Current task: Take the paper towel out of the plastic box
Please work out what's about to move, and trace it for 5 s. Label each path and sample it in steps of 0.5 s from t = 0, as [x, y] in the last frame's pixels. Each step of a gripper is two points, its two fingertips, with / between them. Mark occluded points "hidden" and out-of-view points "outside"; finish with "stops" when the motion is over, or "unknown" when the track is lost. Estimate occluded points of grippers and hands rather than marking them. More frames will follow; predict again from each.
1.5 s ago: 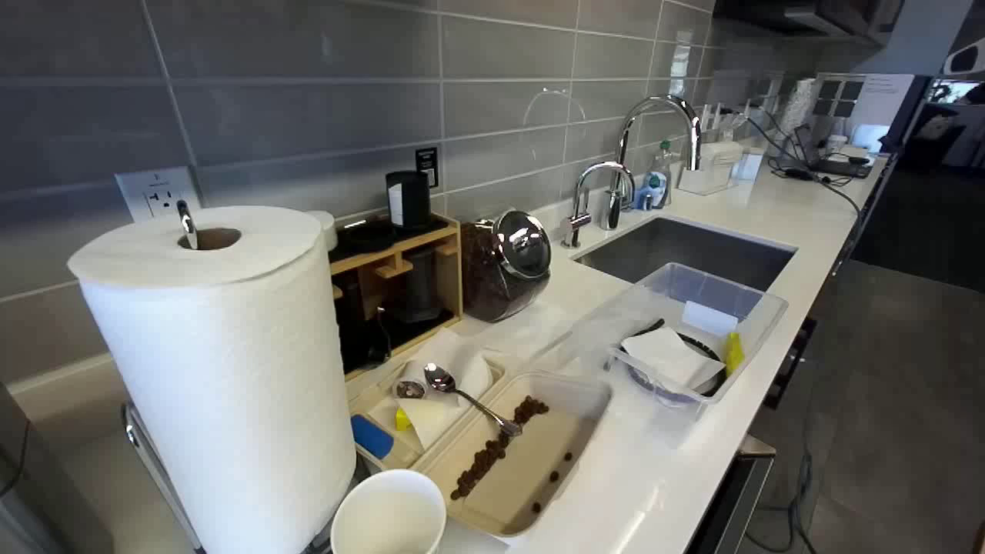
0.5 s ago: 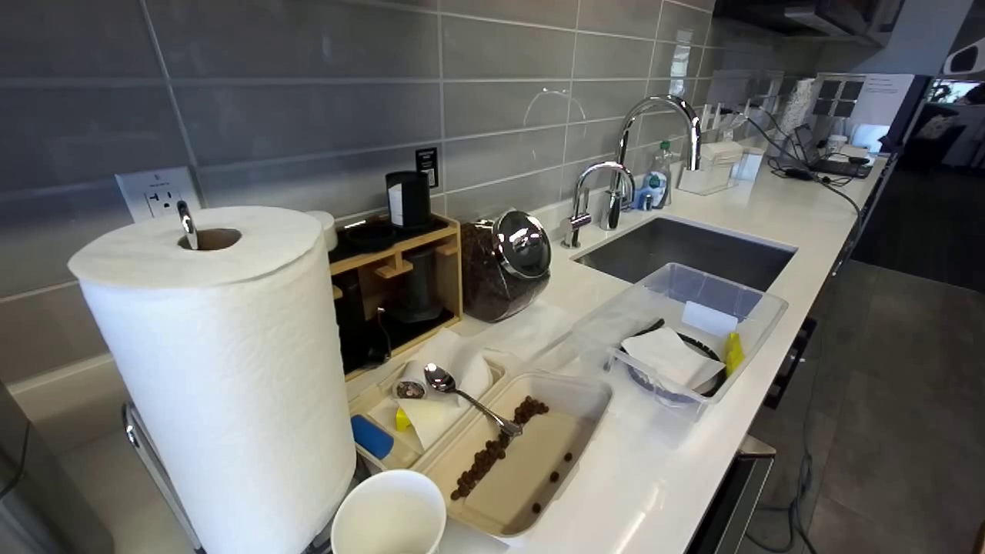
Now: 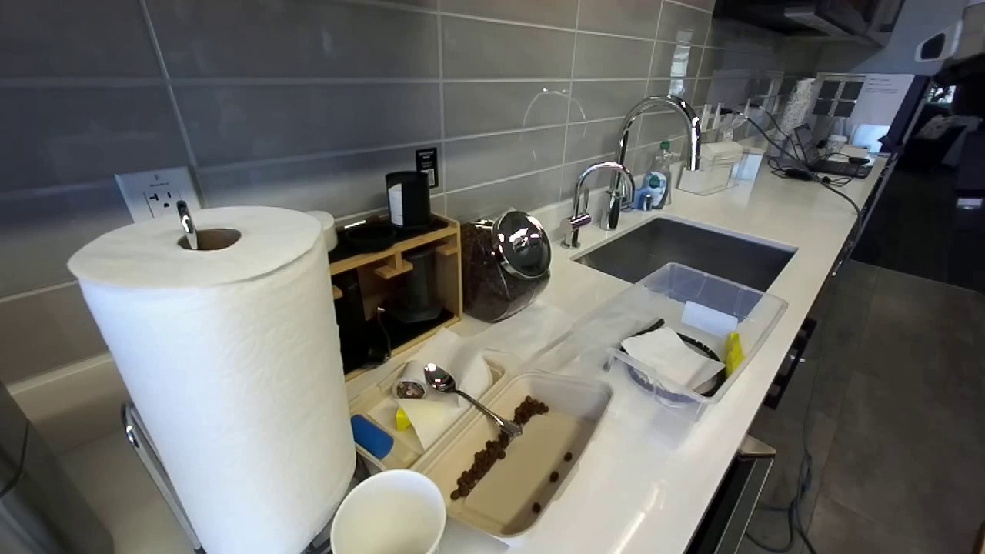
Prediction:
gripper: [979, 210]/[964, 230] [844, 207]/[807, 217] [721, 228]/[675, 235] [712, 234]/[666, 240] [685, 266]/[642, 277] [664, 297]/[624, 310] [670, 337]/[631, 350] [680, 340]/[641, 353] [666, 328]/[628, 340] [656, 335]/[619, 347] [643, 347]/[628, 352]

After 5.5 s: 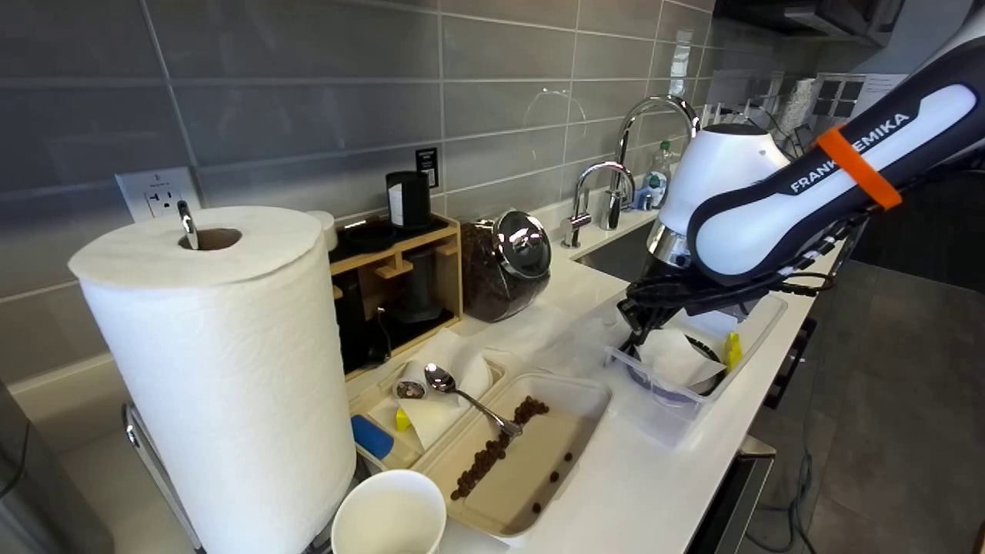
white paper towel sheet: [676, 357] [680, 310] [685, 263] [686, 238] [670, 220] [604, 193] [532, 198] [495, 215] [457, 232] [427, 265] [416, 325]
gripper: [636, 342]/[636, 342] [647, 321]/[647, 321] [689, 240]/[689, 240] [705, 200]/[704, 200] [692, 186]/[692, 186] [619, 160]/[618, 160] [541, 162]/[541, 162] [505, 167]/[505, 167] [477, 175]/[476, 175] [452, 221]/[452, 221] [432, 289]/[431, 289]

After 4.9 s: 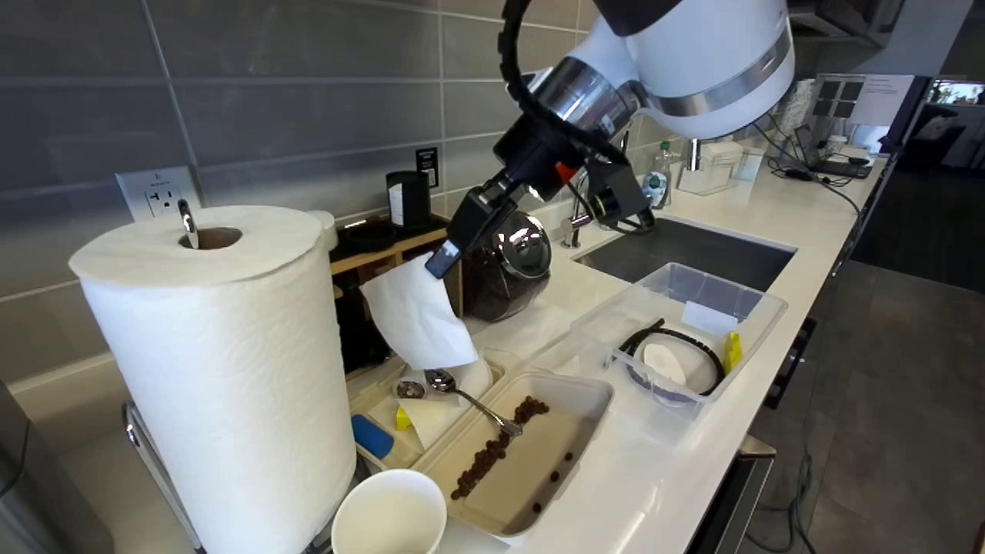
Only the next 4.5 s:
white paper towel sheet: [416, 314] [415, 354] [413, 383] [431, 392] [447, 375] [449, 364] [439, 380] [434, 389] stops
gripper: [436, 274]/[436, 274] [430, 318]/[430, 318] [428, 348]/[428, 348] [455, 357]/[455, 357] [476, 331]/[476, 331] [473, 314]/[473, 314] [453, 323]/[450, 328] [444, 306]/[428, 330] [478, 315]/[455, 345] [643, 373]/[636, 411]

